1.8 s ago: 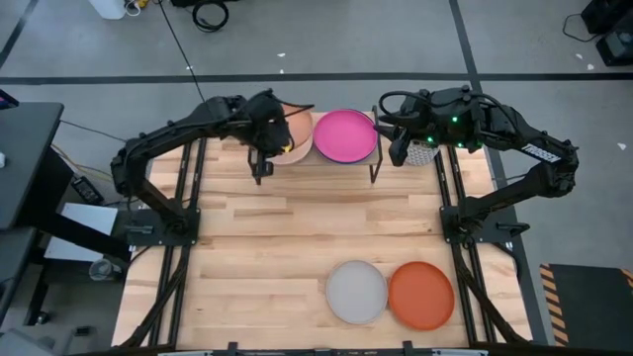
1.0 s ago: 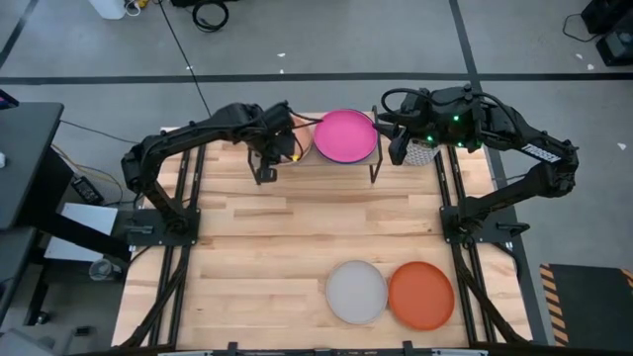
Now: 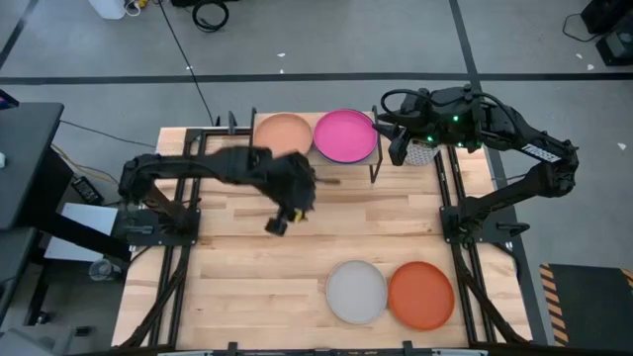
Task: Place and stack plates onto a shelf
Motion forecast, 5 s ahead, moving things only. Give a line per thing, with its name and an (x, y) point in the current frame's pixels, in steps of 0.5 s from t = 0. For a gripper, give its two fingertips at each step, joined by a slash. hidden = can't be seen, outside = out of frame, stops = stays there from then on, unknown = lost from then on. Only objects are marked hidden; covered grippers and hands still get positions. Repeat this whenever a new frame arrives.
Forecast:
light grey plate: (357, 292) (357, 292) (357, 292) (357, 292) (346, 297) (346, 297) (347, 296) (339, 269) (321, 199) (300, 140) (287, 129)
robot's left gripper: (312, 207)/(308, 216) (324, 243)/(319, 252) (336, 282)/(328, 289) (337, 303)/(328, 307) (342, 300)/(334, 304) (329, 315)/(320, 319) (327, 310)/(322, 313) (319, 294)/(319, 294) (305, 224)/(305, 225) (294, 162)/(293, 162) (278, 149)/(278, 150)
robot's right gripper: (373, 126)/(377, 118) (375, 133)/(379, 126) (377, 136)/(381, 129) (376, 145)/(379, 136) (375, 150)/(378, 141) (375, 150)/(377, 142) (375, 151)/(377, 142) (378, 152)/(380, 144) (382, 147)/(384, 138) (382, 140)/(385, 132) (382, 136)/(386, 128)

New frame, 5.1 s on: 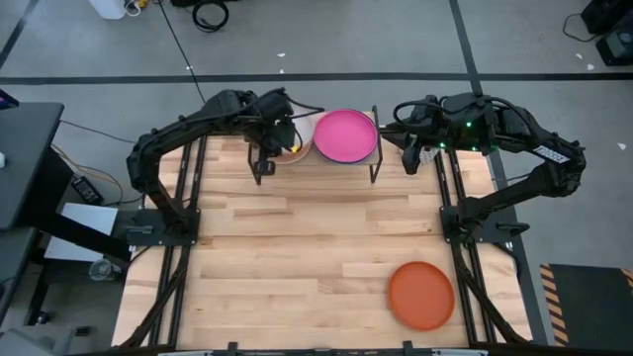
orange plate: (420, 296) (420, 296) (420, 296) (420, 296) (420, 296) (421, 296) (408, 286) (380, 264) (347, 221) (335, 157) (336, 115)
robot's left gripper: (281, 153)/(281, 153) (287, 151)/(287, 154) (306, 151)/(306, 162) (312, 172)/(312, 180) (301, 183)/(302, 191) (280, 172)/(282, 179) (264, 174)/(266, 181) (264, 174)/(266, 181) (259, 174)/(260, 183) (257, 174)/(258, 182) (251, 149)/(255, 156)
robot's right gripper: (382, 136)/(386, 128) (382, 138)/(385, 130) (380, 176)/(381, 167) (389, 231)/(389, 222) (406, 266)/(403, 256) (405, 273)/(401, 261) (404, 271)/(402, 266) (391, 258)/(391, 258) (361, 197)/(361, 197) (354, 138)/(355, 137) (361, 100)/(361, 100)

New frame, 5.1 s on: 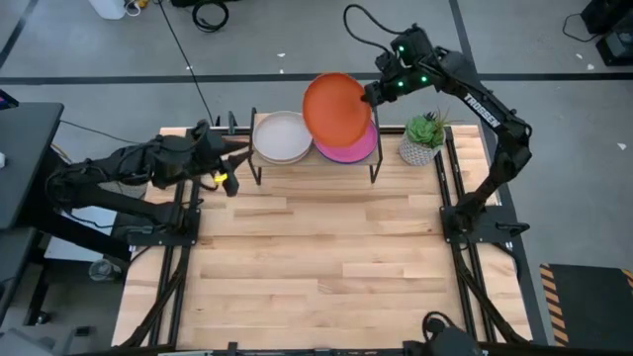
orange plate: (336, 110) (344, 121) (347, 127) (346, 131) stops
robot's left gripper: (250, 145)/(254, 152) (249, 135)/(253, 141) (247, 127)/(251, 134) (252, 133)/(255, 140) (229, 147)/(230, 149) (224, 162)/(224, 162) (230, 166)/(230, 166) (236, 172)/(236, 172) (239, 185)/(239, 185) stops
robot's right gripper: (361, 99)/(362, 99) (367, 110)/(367, 110) (369, 116)/(370, 116) (370, 107)/(374, 105) (374, 112)/(377, 109) (374, 145)/(377, 142) (390, 169)/(392, 167) (392, 183)/(392, 182) stops

